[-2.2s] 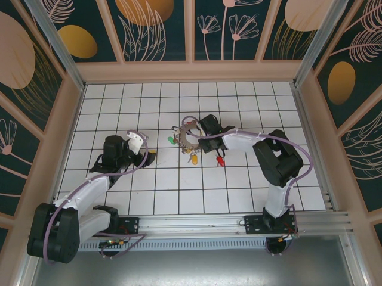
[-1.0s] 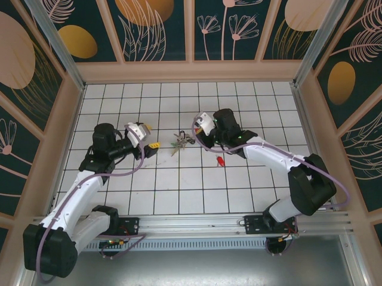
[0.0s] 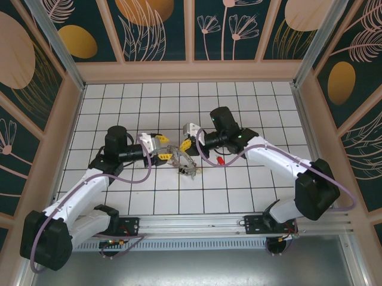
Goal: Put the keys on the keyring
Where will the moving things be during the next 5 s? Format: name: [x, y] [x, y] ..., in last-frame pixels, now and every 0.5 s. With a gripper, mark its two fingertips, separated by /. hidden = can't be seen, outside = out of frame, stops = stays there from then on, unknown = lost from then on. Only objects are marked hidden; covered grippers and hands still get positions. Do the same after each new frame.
large metal keyring with tagged keys: [181, 160] [177, 161] [175, 160] [176, 162] [176, 165] stops
robot's left gripper: [169, 142]/[172, 155] [168, 147]/[170, 157] [165, 145]/[169, 157] [165, 146]/[168, 161] [169, 153]/[169, 163] [171, 159]/[171, 162] stops
robot's right gripper: [181, 150]/[181, 150] [174, 152]/[174, 151] [171, 148]/[171, 148] [174, 153]/[174, 153] [171, 158]/[171, 157] [169, 160]/[168, 160] [169, 162]/[169, 159] [176, 164]/[173, 155] [179, 158]/[177, 149] [178, 158]/[175, 153] [176, 161]/[173, 155]

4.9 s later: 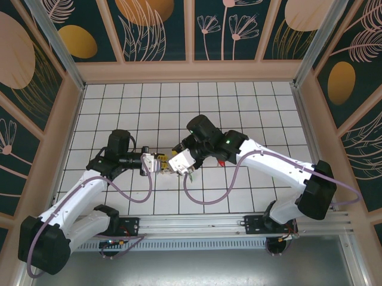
robot's left gripper: [169, 161]/[169, 163] [170, 163]/[170, 165] [171, 165]/[170, 167] [171, 165]/[170, 167] [170, 165]/[170, 167] [170, 165]/[170, 167] [171, 155]/[170, 167] [168, 151]/[169, 160] [171, 157]/[171, 160] stops
robot's right gripper: [177, 160]/[174, 155] [175, 163]/[172, 158] [177, 166]/[173, 160] [178, 166]/[174, 161] [176, 166]/[173, 163] [173, 165]/[172, 164] [176, 160]/[176, 160] [181, 156]/[181, 156] [177, 158]/[177, 158] [175, 160]/[175, 159] [173, 158]/[173, 158]

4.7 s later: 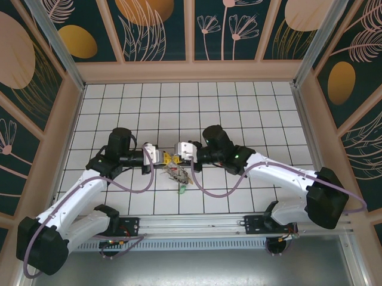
robot's left gripper: [171, 159]/[171, 160] [171, 157]/[171, 158] [170, 158]/[170, 159] [172, 156]/[172, 157] [172, 156]/[172, 156] [172, 155]/[172, 156] [169, 152]/[170, 157] [169, 152]/[171, 158] [171, 150]/[173, 156] [167, 158]/[170, 166] [168, 148]/[170, 161]
robot's right gripper: [174, 160]/[174, 159] [173, 158]/[173, 158] [178, 159]/[178, 153] [177, 162]/[176, 154] [177, 160]/[176, 153] [176, 155]/[176, 154] [179, 148]/[179, 148] [177, 152]/[177, 152] [177, 159]/[177, 159] [180, 158]/[180, 158] [178, 155]/[178, 155]

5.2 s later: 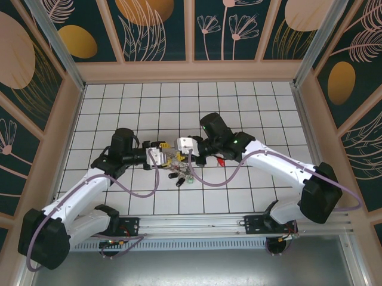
large metal keyring with tagged keys: [177, 163] [181, 163] [181, 163] [181, 163] [183, 165] [183, 166] [182, 166] [183, 167] stops
robot's left gripper: [170, 148]/[171, 159] [172, 156]/[172, 159] [171, 157]/[171, 159] [171, 159]/[171, 161] [174, 163]/[174, 165] [173, 162]/[172, 164] [172, 162]/[172, 164] [173, 164]/[172, 166] [174, 165]/[173, 167] stops
robot's right gripper: [178, 158]/[178, 158] [178, 159]/[178, 159] [179, 159]/[179, 159] [181, 162]/[181, 162] [182, 167]/[182, 167] [181, 168]/[181, 168] [181, 166]/[181, 166] [182, 168]/[182, 168] [182, 170]/[182, 170] [184, 168]/[184, 168] [186, 167]/[185, 167]

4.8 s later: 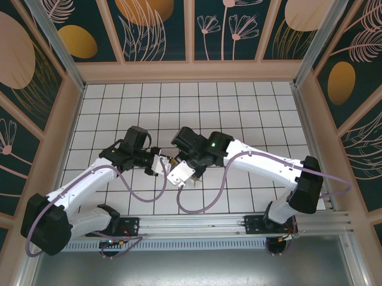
large metal keyring with tagged keys: [184, 168] [188, 170] [188, 173] [187, 175] [186, 178] [185, 177] [184, 174] [182, 171] stops
robot's left gripper: [175, 164]/[175, 166] [177, 167]/[177, 169] [179, 169]/[178, 171] [179, 171]/[178, 173] [178, 170]/[177, 172] [180, 162]/[178, 172] [174, 158]/[174, 168] [175, 163]/[175, 169] [178, 161]/[178, 166] [179, 159]/[179, 164] [179, 158]/[179, 162]
robot's right gripper: [184, 167]/[184, 167] [189, 164]/[189, 164] [188, 168]/[188, 168] [185, 174]/[185, 174] [182, 177]/[182, 176] [179, 178]/[179, 178] [183, 169]/[183, 169] [183, 162]/[183, 162] [182, 163]/[182, 163] [181, 162]/[181, 162] [180, 161]/[180, 161]

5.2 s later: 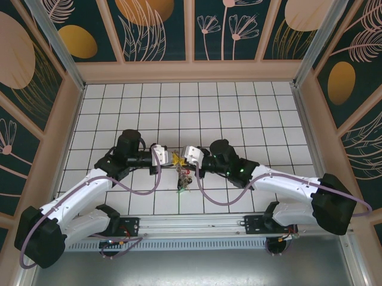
large metal keyring with tagged keys: [182, 169] [183, 171] [182, 171] [181, 171] [184, 167] [188, 163] [197, 157] [191, 155] [188, 148] [187, 152] [189, 155]
robot's left gripper: [178, 160]/[178, 160] [178, 159]/[178, 160] [177, 162]/[177, 162] [178, 163]/[178, 163] [176, 158]/[177, 166] [172, 141]/[178, 156] [186, 138]/[188, 152] [185, 139]/[187, 153] [181, 131]/[184, 142] [180, 125]/[182, 138] [187, 137]/[187, 149]
robot's right gripper: [180, 161]/[180, 161] [181, 162]/[181, 160] [183, 166]/[184, 160] [182, 164]/[182, 160] [184, 160]/[184, 159] [195, 155]/[195, 155] [201, 149]/[201, 149] [198, 147]/[198, 147] [194, 140]/[194, 140] [191, 142]/[191, 142] [191, 146]/[191, 146]

